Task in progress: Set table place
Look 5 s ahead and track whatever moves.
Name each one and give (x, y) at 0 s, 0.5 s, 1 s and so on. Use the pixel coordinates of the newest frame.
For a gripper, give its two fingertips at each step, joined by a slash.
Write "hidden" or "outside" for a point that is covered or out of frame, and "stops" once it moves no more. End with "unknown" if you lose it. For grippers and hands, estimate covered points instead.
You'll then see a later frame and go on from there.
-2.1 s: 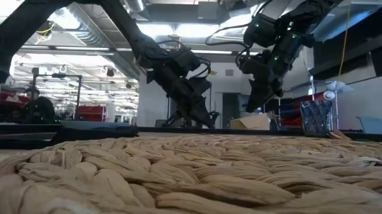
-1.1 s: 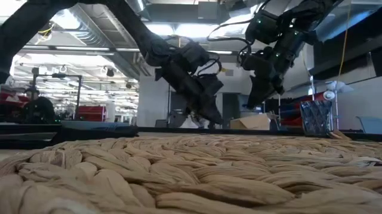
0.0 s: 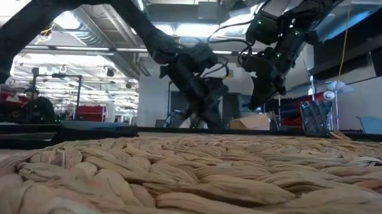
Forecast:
left gripper: (222, 131)/(215, 129) (223, 135)/(217, 133) (233, 133)/(226, 131) (232, 127)/(227, 125) (232, 130)/(227, 128) (234, 132)/(228, 130) (231, 134)/(226, 133) stops
right gripper: (249, 109)/(253, 111) (249, 109)/(254, 111) (255, 95)/(259, 96) (257, 96)/(261, 97) (260, 106)/(265, 107) (260, 111)/(265, 112) (258, 110)/(263, 112) (257, 112)/(262, 114) (255, 123)/(259, 125) (250, 129)/(256, 131) (243, 133)/(253, 135)

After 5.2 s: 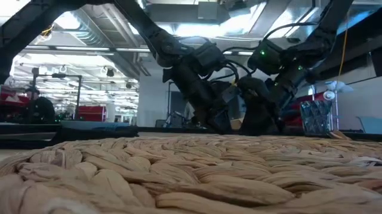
left gripper: (230, 135)/(224, 134) (231, 135)/(225, 134) (232, 135)/(226, 134) (235, 136)/(229, 134) (239, 136)/(232, 134) (239, 136)/(232, 134) (239, 136)/(233, 134) (241, 136)/(234, 134) (244, 136)/(237, 134) stops

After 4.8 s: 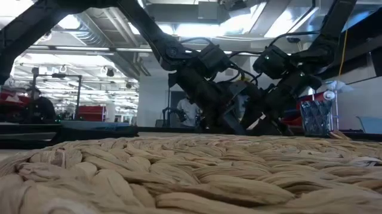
right gripper: (239, 132)/(251, 136) (239, 132)/(251, 136) (246, 132)/(257, 136) (249, 133)/(261, 136) (249, 133)/(260, 136) (249, 133)/(260, 136) (246, 133)/(258, 136) (242, 133)/(254, 136) stops

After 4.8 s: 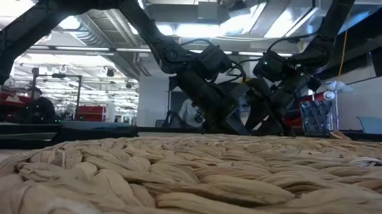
iridescent table knife: hidden (234, 134) (232, 134) (231, 134) (230, 134) (226, 133) (217, 128) (210, 112) (234, 103) (280, 78) (327, 54)
left gripper: (250, 136)/(244, 134) (249, 136)/(243, 134) (249, 136)/(242, 134) (247, 112)/(241, 110) (234, 72)/(229, 71) (224, 52)/(219, 51) (220, 41)/(215, 41) (217, 24)/(213, 24) stops
right gripper: (244, 133)/(254, 136) (246, 134)/(252, 136) (246, 134)/(251, 136) (245, 134)/(251, 136) (245, 134)/(250, 136) (242, 132)/(247, 134) (235, 123)/(239, 125) (226, 93)/(231, 96) (245, 77)/(248, 79) (271, 52)/(275, 54) (297, 26)/(302, 28)

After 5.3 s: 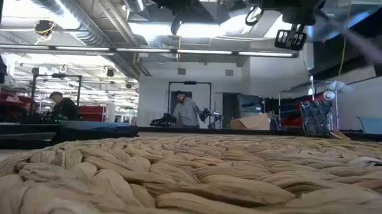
iridescent table knife: (355, 39) (370, 18) (362, 50) (362, 68) (361, 86) (359, 107) (356, 116) (352, 129) (345, 135) (335, 134) (336, 138)
round woven placemat: (195, 174) (195, 174) (195, 174) (195, 174) (196, 174) (204, 175) (204, 175) (206, 175) (212, 174) (221, 173) (223, 173)
right gripper: (313, 10)/(318, 12) (341, 12)/(347, 13) (327, 37)/(332, 39) (329, 54)/(334, 56) (328, 72)/(333, 75) (320, 94)/(324, 96) (307, 103)/(313, 104) (287, 123)/(299, 117) (271, 138)/(288, 124) (268, 138)/(283, 121) (259, 126)/(274, 111)

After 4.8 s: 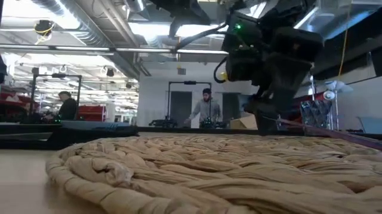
iridescent table knife: (333, 134) (340, 144) stops
left gripper: (211, 24)/(206, 24) (211, 24)/(206, 24) (200, 40)/(195, 39) (195, 53)/(190, 52) (190, 55)/(185, 54) (189, 46)/(184, 45) (190, 45)/(185, 45) (191, 44)/(186, 43) (187, 42)/(182, 42) (183, 38)/(178, 38) (168, 27)/(163, 27)
right gripper: (263, 134)/(279, 119) (252, 113)/(267, 98) (264, 115)/(271, 111) (266, 113)/(271, 106) (282, 106)/(286, 99) (324, 99)/(328, 97) (352, 104)/(357, 103) (322, 124)/(381, 98) (349, 128)/(381, 110) (341, 132)/(364, 129) (327, 126)/(348, 126)

